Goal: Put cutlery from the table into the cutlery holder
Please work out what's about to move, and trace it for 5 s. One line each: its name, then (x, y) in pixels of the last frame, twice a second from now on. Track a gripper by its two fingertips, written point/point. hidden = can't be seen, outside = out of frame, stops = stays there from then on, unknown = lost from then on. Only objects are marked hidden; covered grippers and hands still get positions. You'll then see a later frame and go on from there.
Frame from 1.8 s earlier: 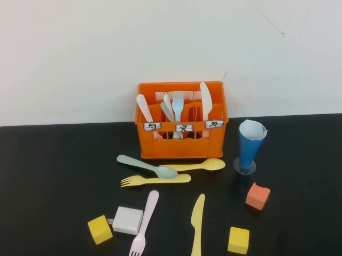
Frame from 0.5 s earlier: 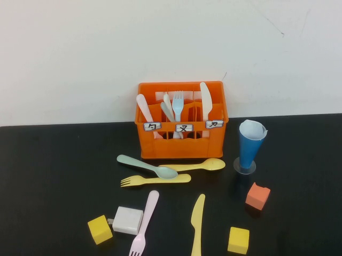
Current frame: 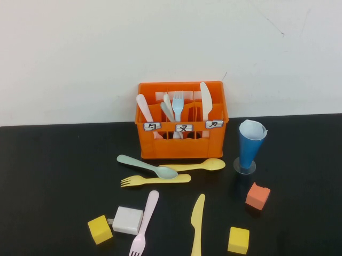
pink plastic fork: (144, 226) (144, 226) (144, 226) (144, 226) (144, 226) (144, 226) (144, 226) (144, 226) (144, 226) (137, 227) (137, 215)
white charger plug: (127, 221) (127, 221) (127, 221) (127, 221) (127, 221) (127, 221) (127, 221) (127, 221) (127, 221) (120, 215) (105, 204)
robot's left gripper: outside outside outside outside outside (48, 167)/(48, 167) (126, 179)/(126, 179) (146, 192)/(166, 200) (144, 201)/(162, 209) (149, 211)/(162, 216) (152, 204)/(159, 206)

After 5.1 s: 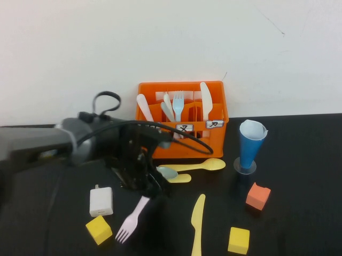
pink plastic fork: (137, 212) (143, 130) (157, 123) (171, 115) (179, 112) (178, 115) (176, 118) stops
robot's left gripper: (153, 192)/(160, 194) (146, 112)/(154, 113) (153, 64)/(161, 64) (179, 66)/(186, 67) (178, 72)/(197, 73) (172, 75)/(174, 75) (150, 145)/(150, 145) (132, 196)/(132, 196) (181, 226)/(199, 232) (188, 242)/(210, 247) (199, 234)/(220, 240)

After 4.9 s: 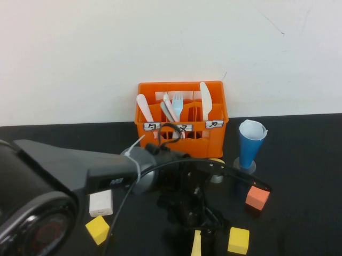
yellow plastic knife: (197, 230) (202, 230) (201, 230) (200, 231) (200, 231) (199, 220) (200, 163) (200, 106) (203, 78) (210, 94) (217, 110)
robot's left gripper: (197, 232)/(219, 239) (199, 237)/(213, 241) (211, 218)/(212, 218) (204, 229)/(219, 240) (193, 242)/outside (193, 244)/outside (209, 230)/(214, 235) (207, 132)/(213, 135) (202, 77)/(208, 78) (211, 93)/(223, 95) (205, 63)/(207, 63)

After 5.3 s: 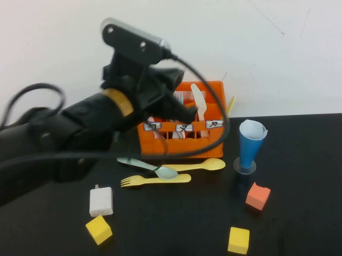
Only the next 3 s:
robot's left gripper: (179, 79)/(179, 79) (116, 127)/(116, 127) (33, 165)/(33, 165) outside outside outside outside

